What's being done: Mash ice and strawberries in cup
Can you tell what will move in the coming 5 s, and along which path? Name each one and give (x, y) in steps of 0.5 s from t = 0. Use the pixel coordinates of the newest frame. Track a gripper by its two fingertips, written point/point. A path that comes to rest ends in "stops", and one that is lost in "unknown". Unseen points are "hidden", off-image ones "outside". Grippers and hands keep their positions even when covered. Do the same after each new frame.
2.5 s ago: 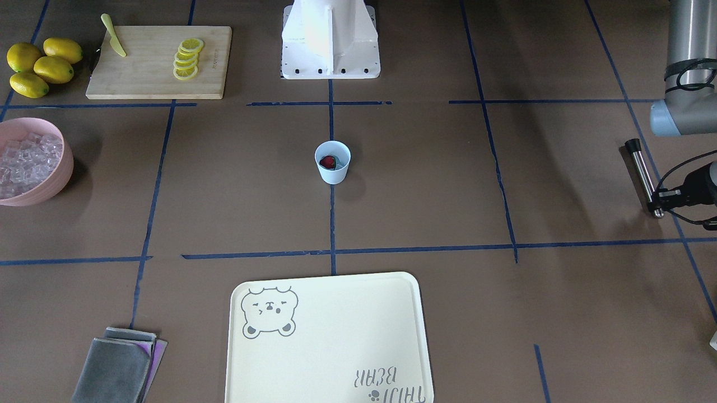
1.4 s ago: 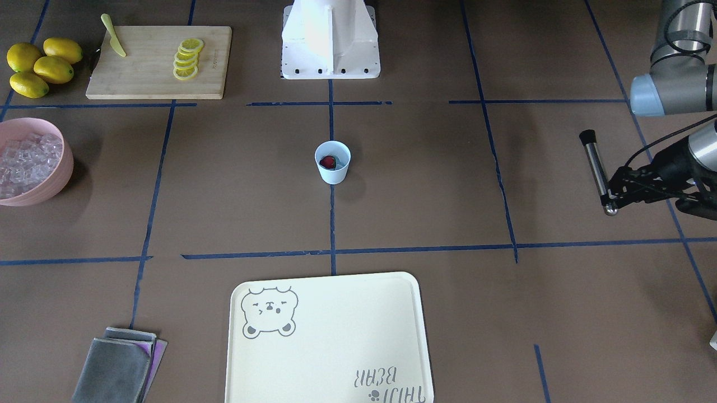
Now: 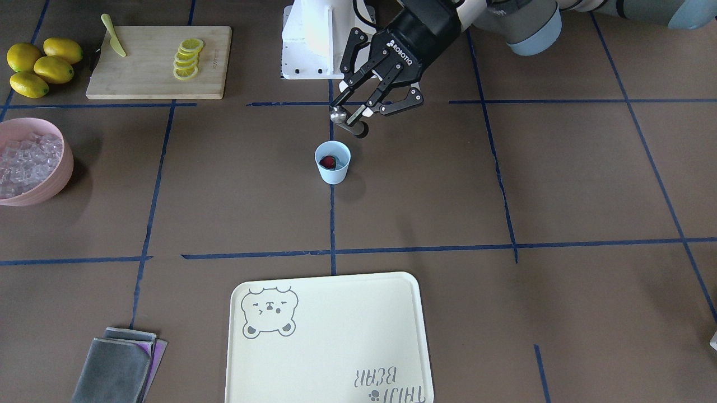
steel muddler with black tip: (348, 123) (342, 129) (336, 135) (330, 137) (322, 135) (315, 131) (335, 138) (389, 161) (447, 178) (520, 170) (593, 163)
robot's left gripper: (347, 131)/(335, 118) (332, 132)/(321, 119) (337, 133)/(327, 122) (327, 128)/(317, 117) (327, 138)/(318, 128) (323, 137)/(314, 126) (310, 116)/(300, 104) (354, 142)/(341, 132) (456, 201)/(440, 193) (576, 212)/(560, 208) (646, 196)/(631, 195)

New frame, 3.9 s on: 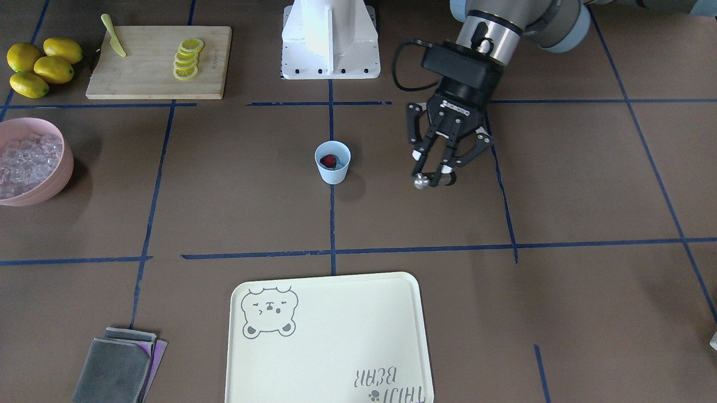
steel muddler with black tip: (432, 179) (505, 172) (578, 165) (638, 160) (649, 164) (652, 164) (654, 165) (652, 167) stops
robot's left gripper: (430, 190)/(415, 182) (555, 213)/(539, 208) (635, 198)/(620, 197) (657, 192)/(644, 193) (666, 195)/(654, 195) (670, 193)/(658, 194) (669, 195)/(657, 196) (669, 197)/(657, 198) (668, 198)/(656, 199) (669, 201)/(656, 202) (678, 200)/(645, 202)

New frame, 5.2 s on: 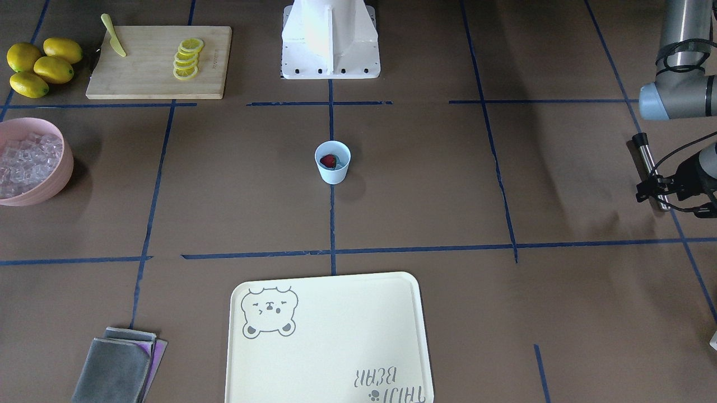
robot's left gripper: (678, 199)/(640, 200) (708, 183)/(668, 180) outside outside outside outside outside outside outside outside outside

